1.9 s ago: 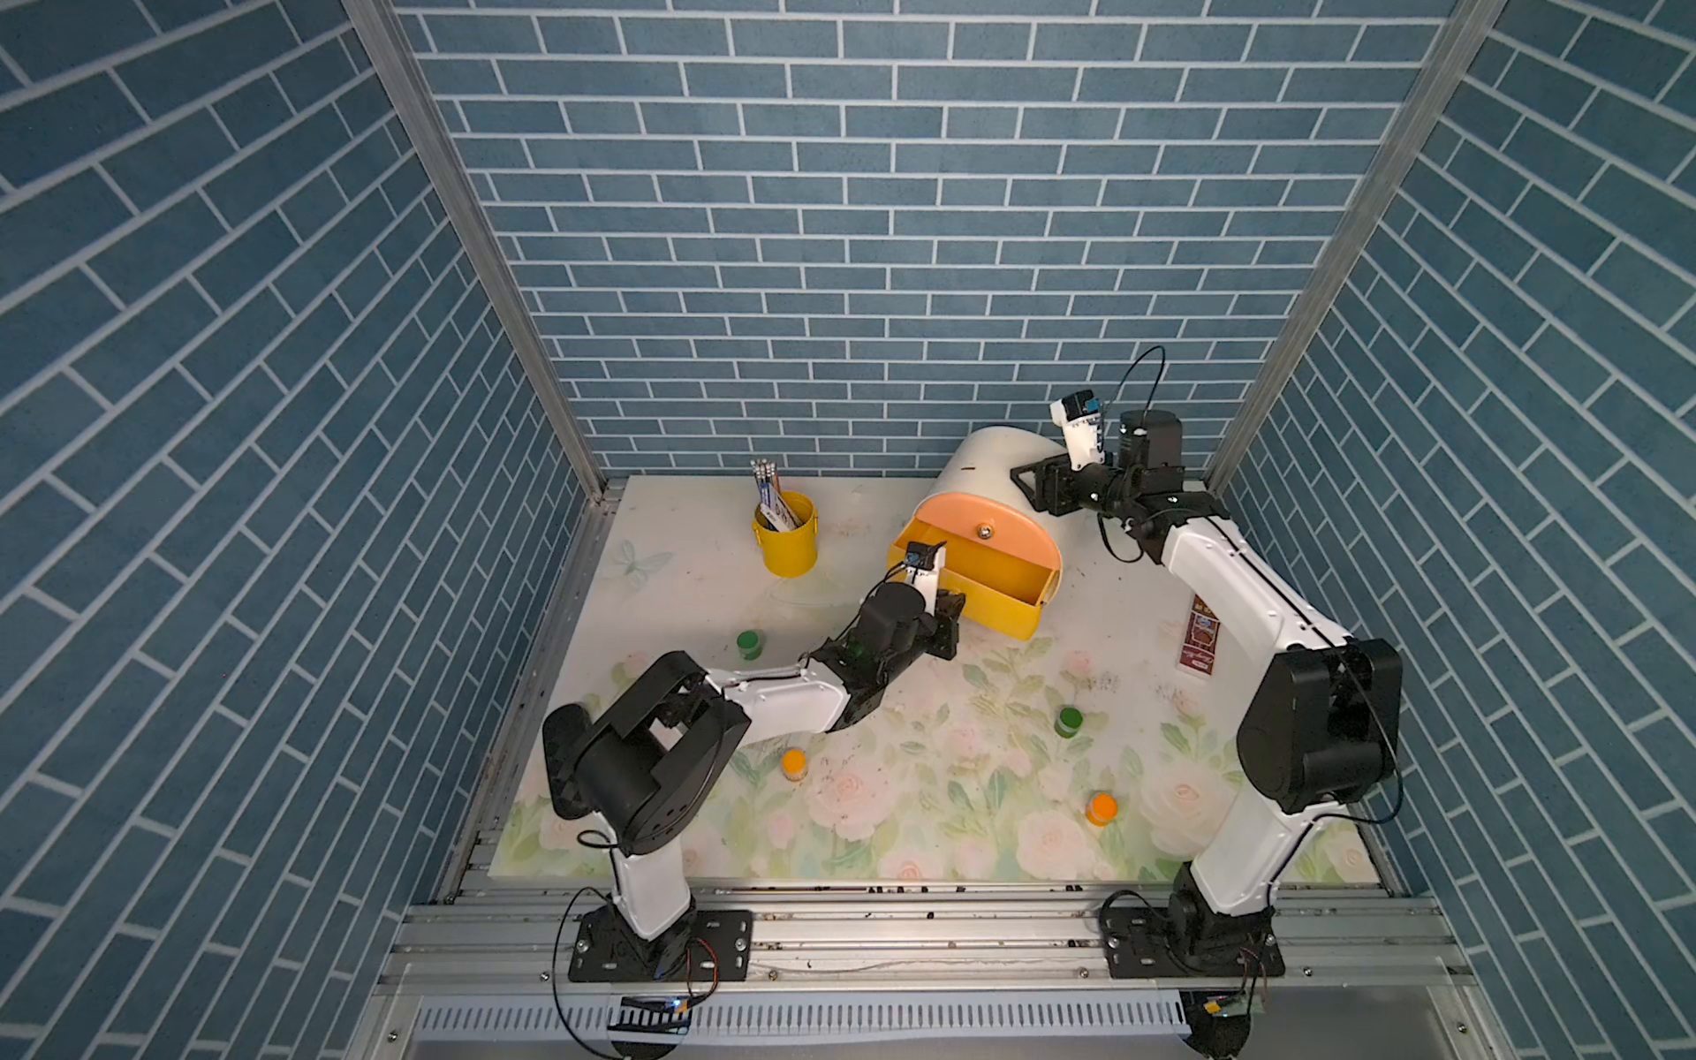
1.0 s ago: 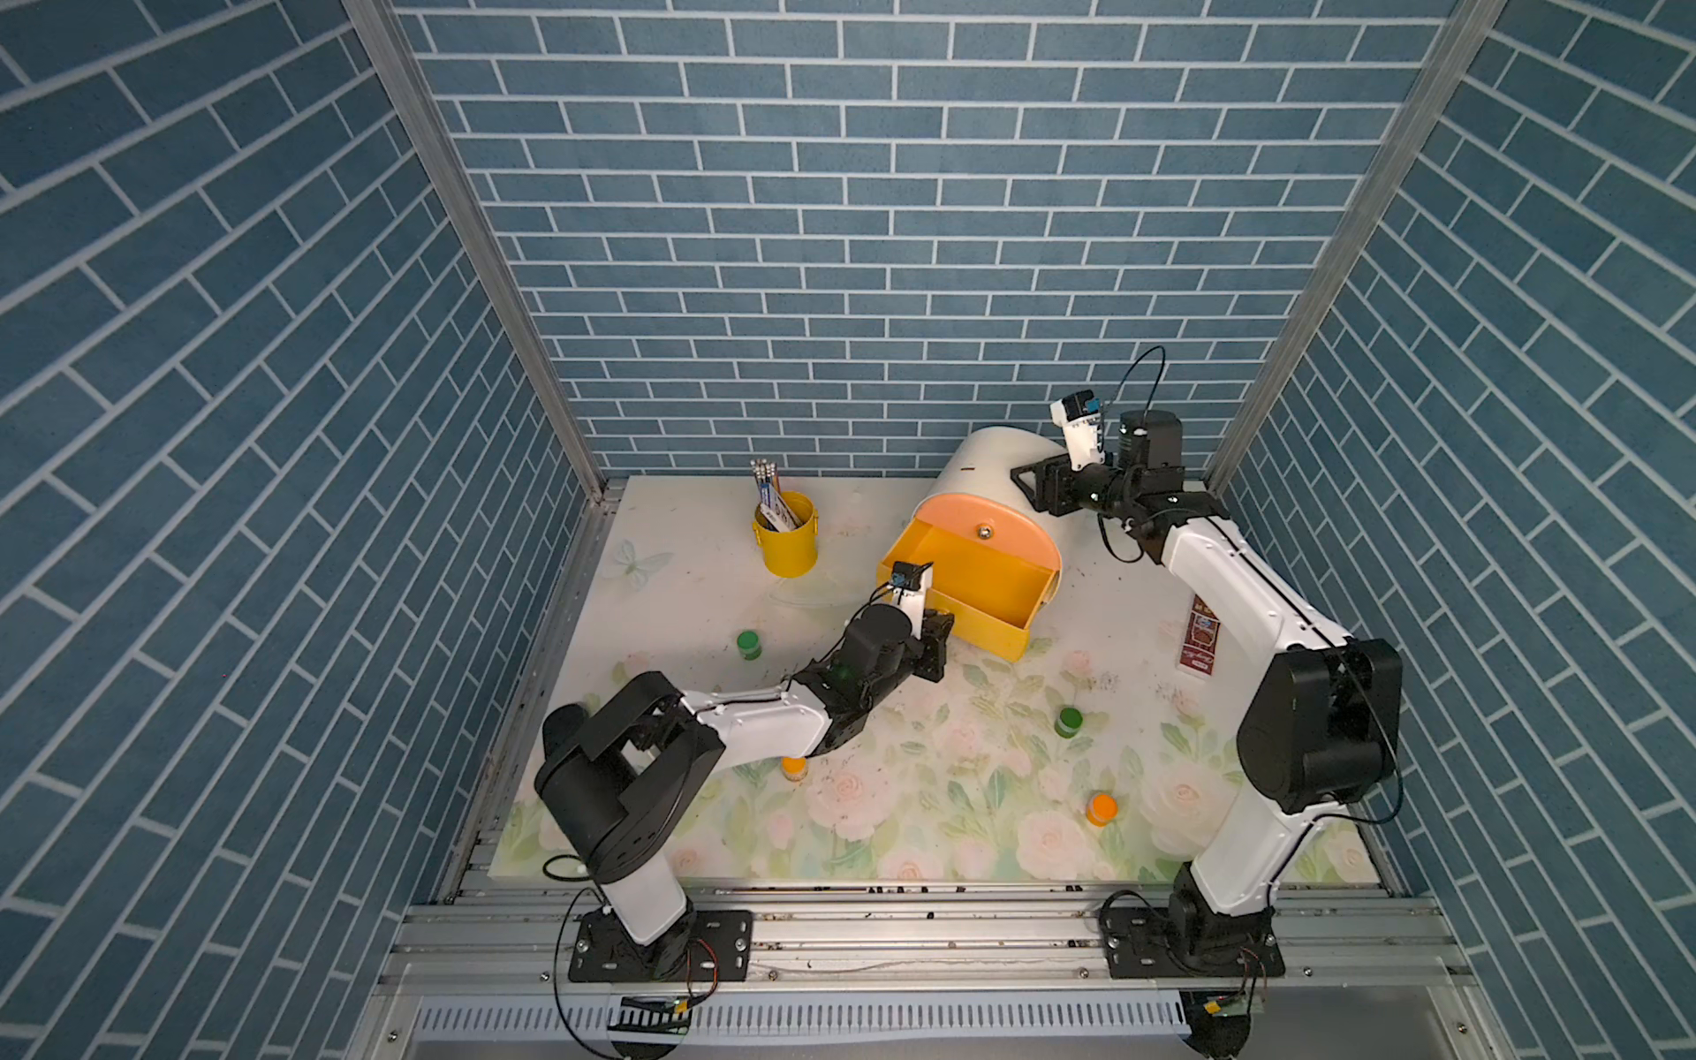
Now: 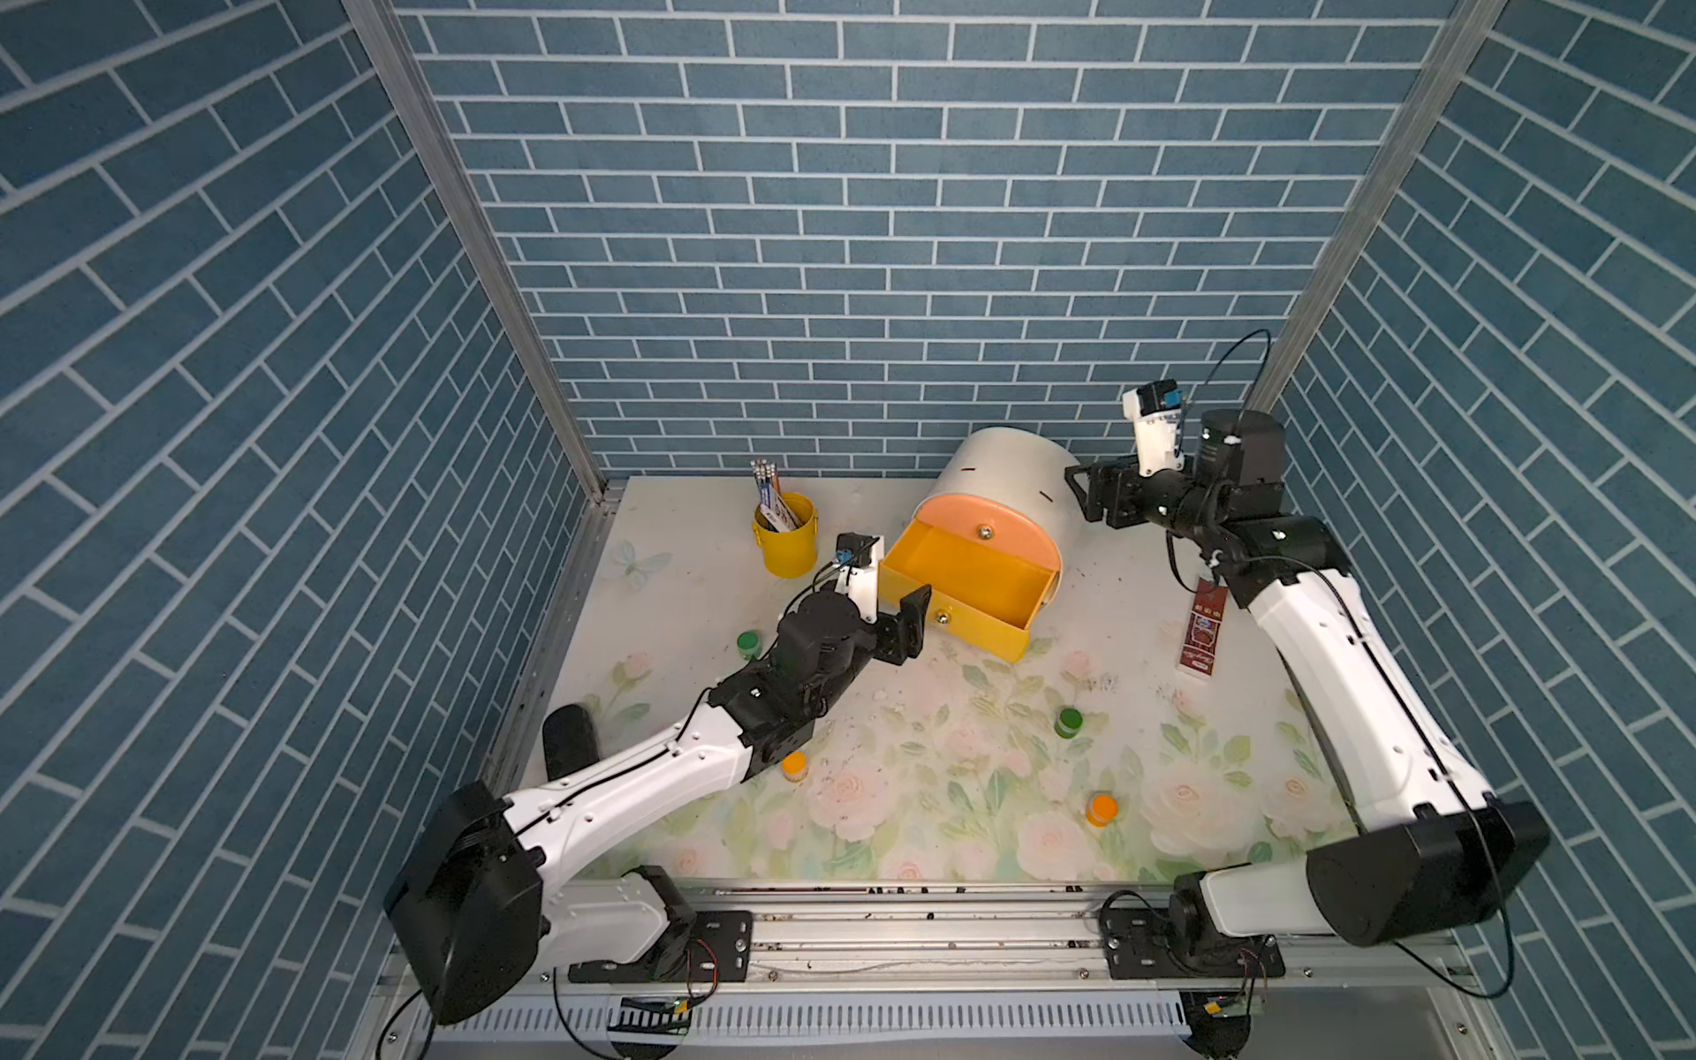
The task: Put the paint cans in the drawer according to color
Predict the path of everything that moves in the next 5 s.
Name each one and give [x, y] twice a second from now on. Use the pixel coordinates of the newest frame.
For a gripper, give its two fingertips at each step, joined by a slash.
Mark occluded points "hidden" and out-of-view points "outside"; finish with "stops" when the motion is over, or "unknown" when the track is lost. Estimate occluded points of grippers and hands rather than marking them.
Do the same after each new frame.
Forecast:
robot's left gripper: [879, 577]/[930, 590] [827, 598]/[898, 610] [825, 615]/[895, 625] [826, 618]/[895, 629] [825, 621]/[894, 632] [823, 623]/[892, 634] [823, 623]/[892, 634] [819, 622]/[889, 633] [811, 622]/[881, 633] [802, 619]/[874, 628] [798, 616]/[870, 626]
robot's right gripper: [1069, 472]/[1119, 463] [1095, 642]/[1144, 649] [1072, 769]/[1121, 776] [1074, 799]/[1122, 806] [1069, 801]/[1109, 807] [1063, 808]/[1098, 811] [1066, 806]/[1092, 809] [1054, 737]/[1079, 739] [1033, 614]/[1059, 614] [1010, 591]/[1035, 590] [999, 589]/[1023, 587]

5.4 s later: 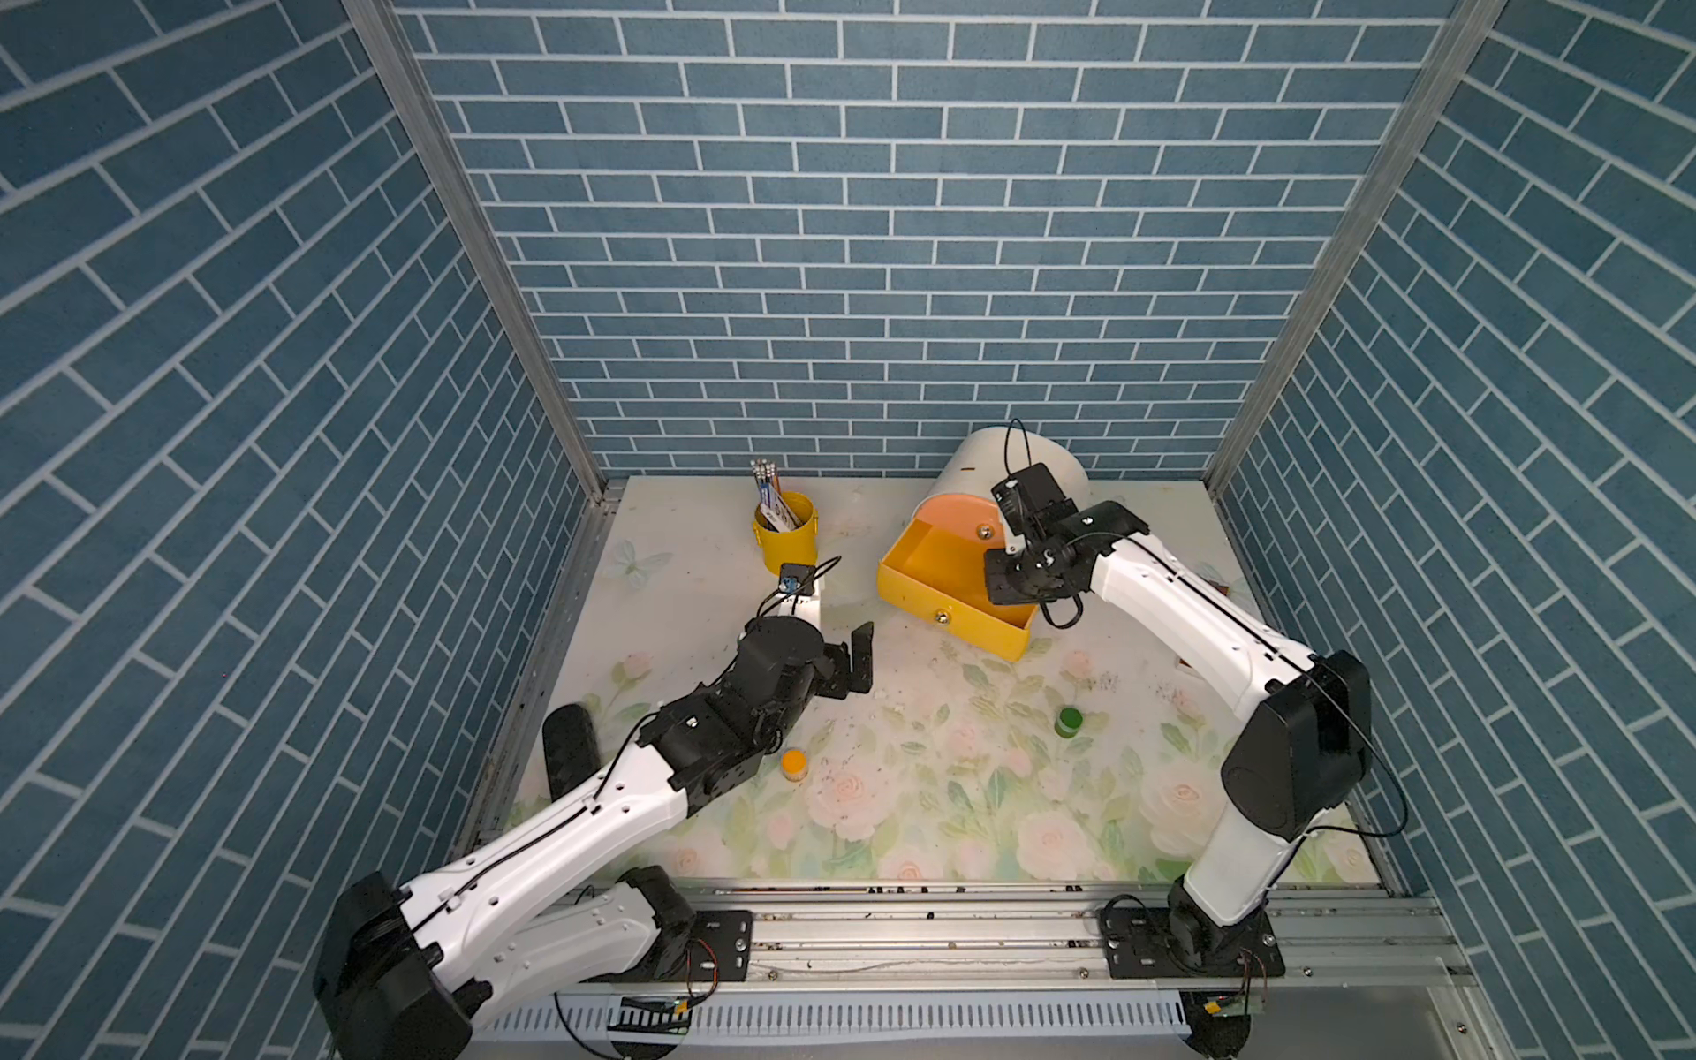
robot's left gripper: [800, 617]/[871, 628] [807, 614]/[879, 629] [809, 614]/[879, 630] [804, 633]/[874, 646] [794, 699]/[859, 702] [775, 752]/[832, 748] [780, 760]/[818, 757] [781, 763]/[813, 762] [783, 755]/[806, 755] [809, 639]/[834, 640] [871, 571]/[896, 575]
robot's right gripper: [993, 588]/[1016, 586] [987, 582]/[1015, 581] [987, 580]/[1016, 579] [1002, 530]/[1034, 530] [1039, 534]/[1073, 532] [1041, 567]/[1075, 565] [1044, 571]/[1077, 570] [1043, 573]/[1076, 572] [1047, 574]/[1080, 573] [1056, 572]/[1089, 572] [1061, 579]/[1094, 578]

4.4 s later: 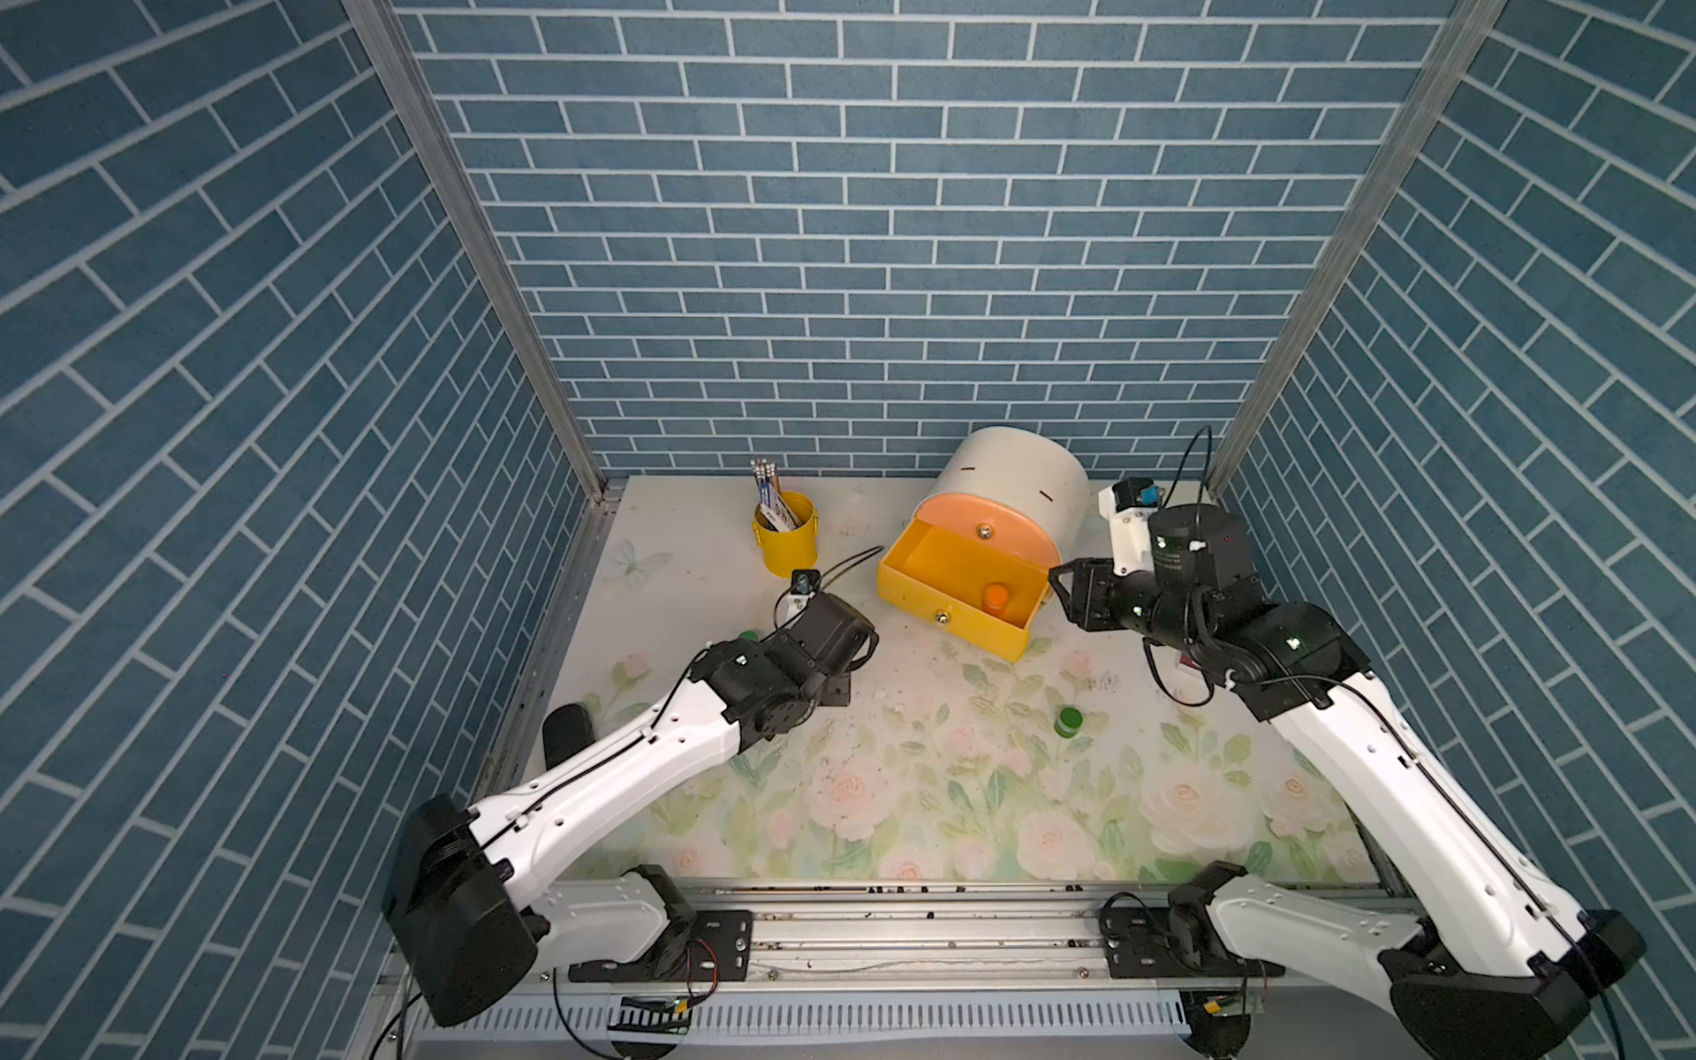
robot's left gripper: [805, 662]/[829, 663] [858, 578]/[883, 581] [922, 543]/[946, 548] [937, 557]/[959, 564] [924, 559]/[945, 565] [927, 552]/[948, 558] [924, 547]/[950, 554] [918, 547]/[950, 555] [873, 554]/[917, 562] [870, 599]/[918, 614] [889, 630]/[934, 643]
robot's right gripper: [1053, 573]/[1086, 572] [1060, 576]/[1093, 575] [1065, 589]/[1099, 588] [1071, 593]/[1105, 592] [1073, 595]/[1107, 594] [1075, 595]/[1110, 594] [1076, 595]/[1111, 594] [1076, 592]/[1111, 592] [1063, 520]/[1096, 521] [1057, 429]/[1089, 430] [1044, 410]/[1073, 410]

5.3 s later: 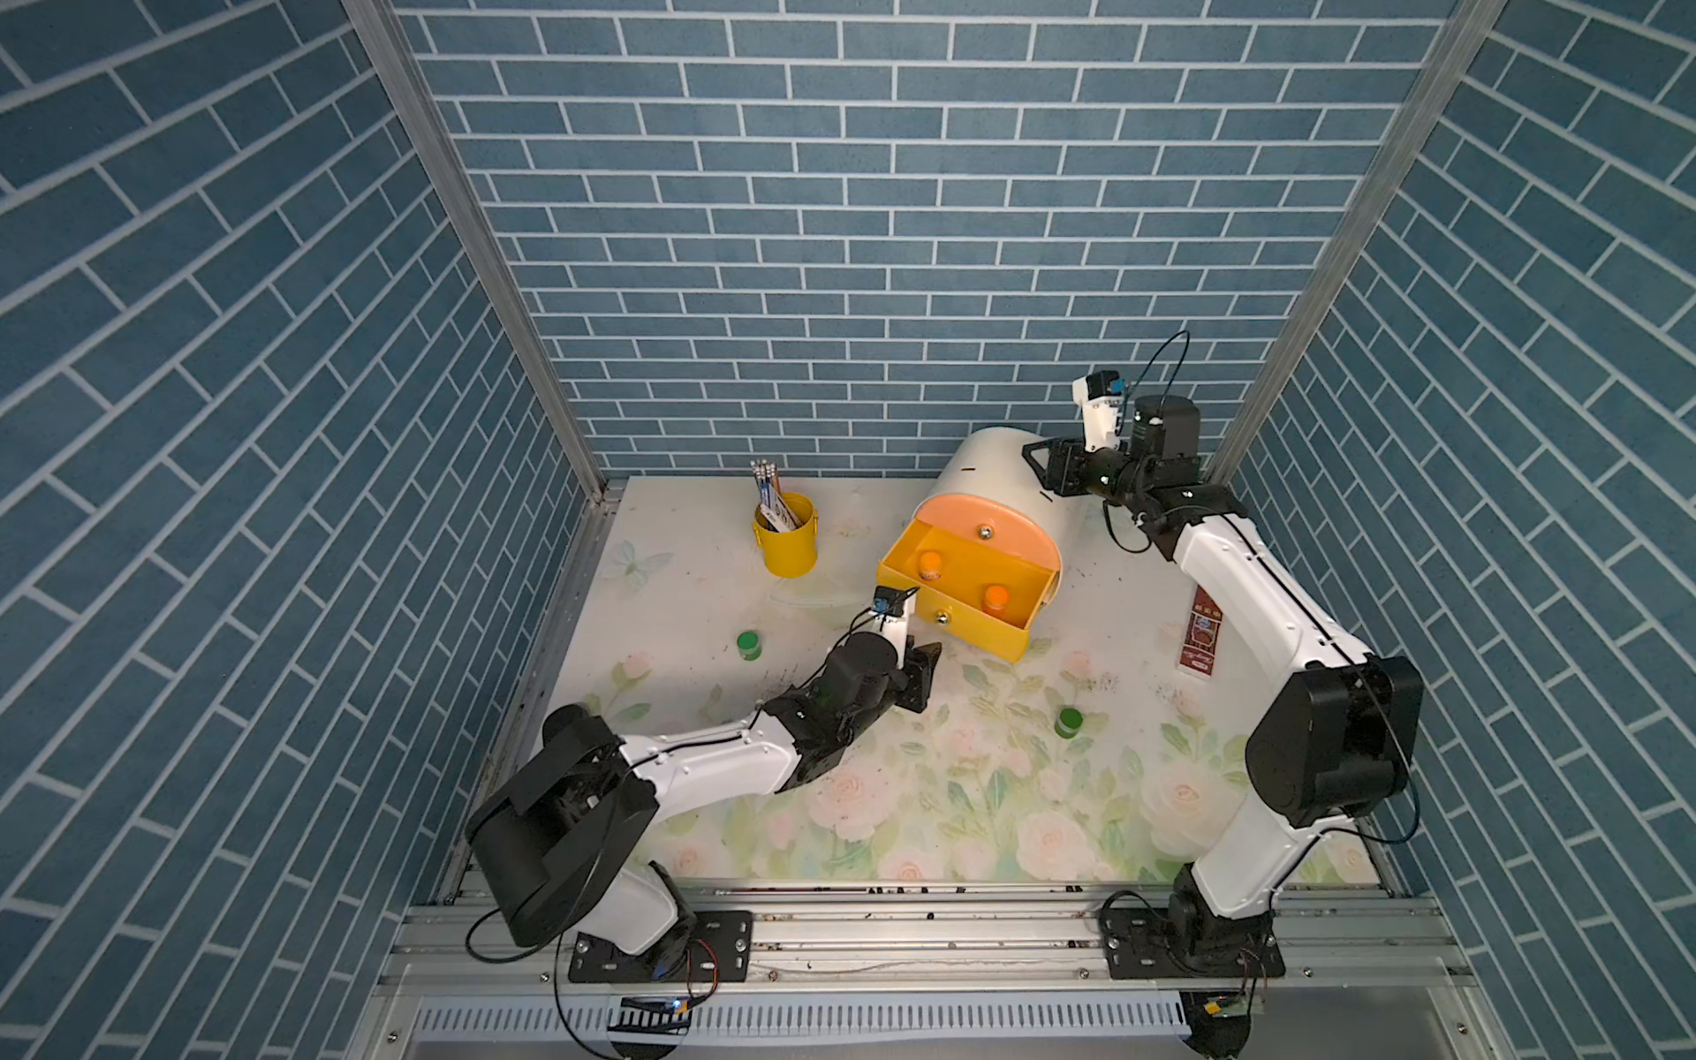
yellow drawer: [967, 588] [967, 588] [974, 586] [977, 584] [981, 577] [986, 566] [991, 556] stops
orange paint can: [994, 599] [994, 599] [1000, 594] [1004, 591] [1008, 582] [1015, 569] [1020, 556] hidden hidden hidden hidden
robot's left gripper: [916, 641]/[941, 649] [935, 624]/[960, 631] [943, 619]/[955, 623] [944, 609]/[964, 614] [952, 602]/[967, 605] [961, 586]/[976, 588] [965, 564]/[985, 567] [968, 552]/[992, 555] [961, 556]/[991, 560] [950, 583]/[982, 586] [953, 591]/[984, 594]

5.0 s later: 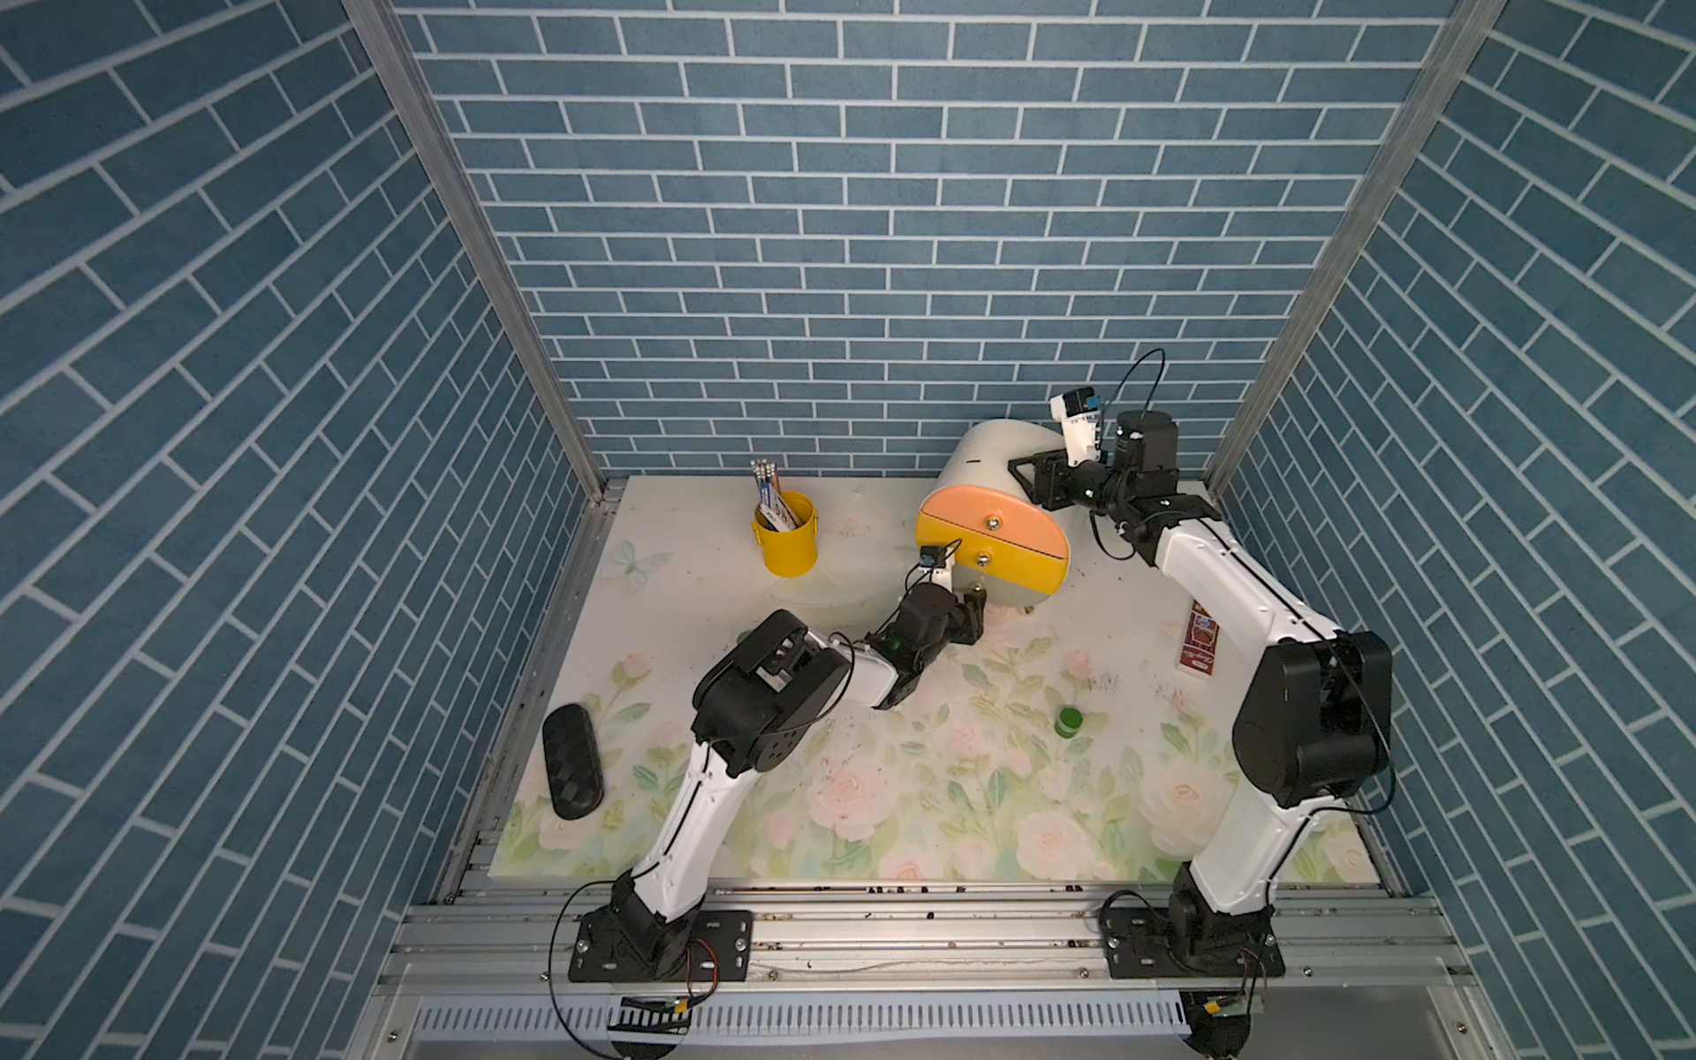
robot's left gripper: [953, 590]/[984, 593] [965, 584]/[987, 586] [971, 588]/[987, 590] [974, 588]/[985, 589] [971, 594]/[982, 595] [960, 617]/[972, 619] [955, 634]/[967, 636] [952, 638]/[964, 641] [941, 630]/[968, 637] [930, 601]/[965, 609] [891, 589]/[934, 598]
robot's right gripper: [1008, 466]/[1032, 460] [1008, 466]/[1032, 460] [1007, 466]/[1032, 460] [1007, 466]/[1032, 460] [1008, 466]/[1032, 460] [1008, 466]/[1032, 460] [1008, 466]/[1032, 460] [1008, 466]/[1032, 460] [1006, 470]/[1037, 460] [1034, 476]/[1071, 468] [1075, 546]/[1117, 545]

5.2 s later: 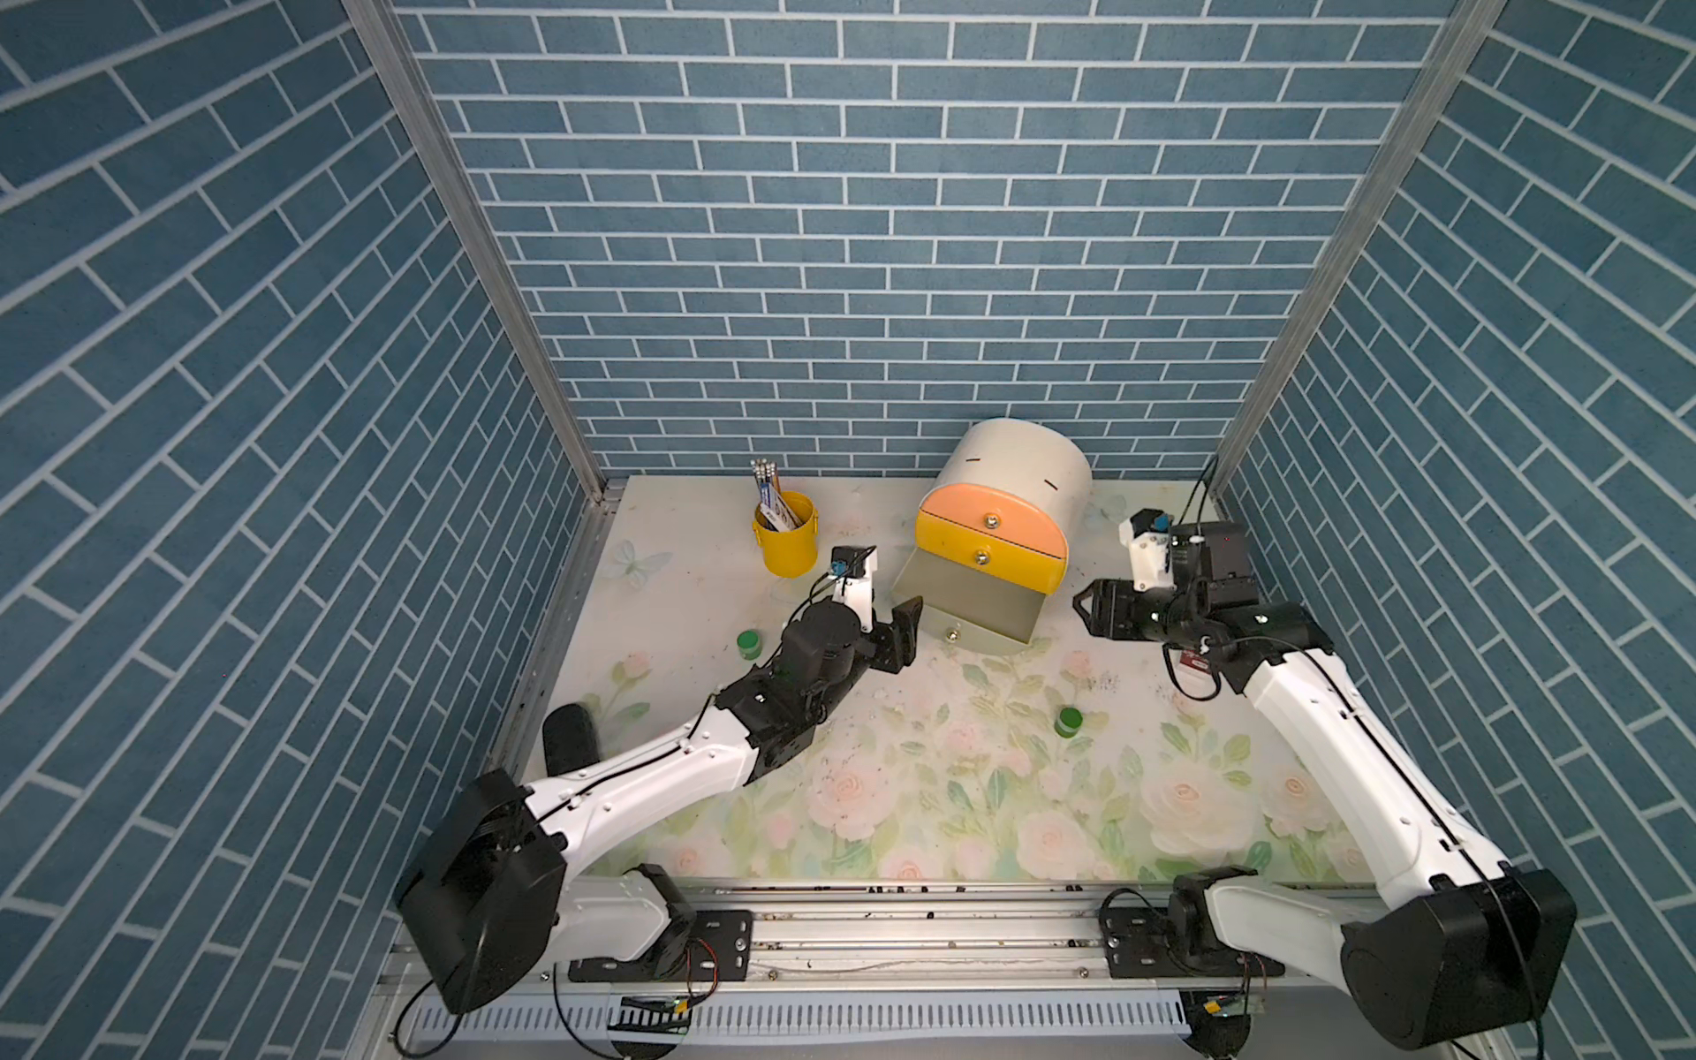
green paint can: [1068, 721] [1068, 721] hidden hidden hidden hidden hidden hidden [962, 607] stops
robot's left gripper: [876, 594]/[921, 603] [859, 611]/[906, 620] [854, 616]/[902, 626] [849, 617]/[898, 627] [836, 614]/[889, 625] [831, 614]/[884, 625] [828, 613]/[882, 624] [824, 614]/[878, 625] [817, 616]/[873, 627] [746, 635]/[801, 624] [725, 643]/[774, 626]
robot's right gripper: [1074, 603]/[1116, 605] [1057, 707]/[1104, 710] [1048, 718]/[1089, 721] [1058, 723]/[1079, 725] [1050, 651]/[1073, 651] [1007, 618]/[1029, 617] [981, 607]/[1002, 607] [968, 607]/[989, 608] [964, 604]/[994, 606] [976, 554]/[1008, 556] [1008, 552]/[1043, 555]

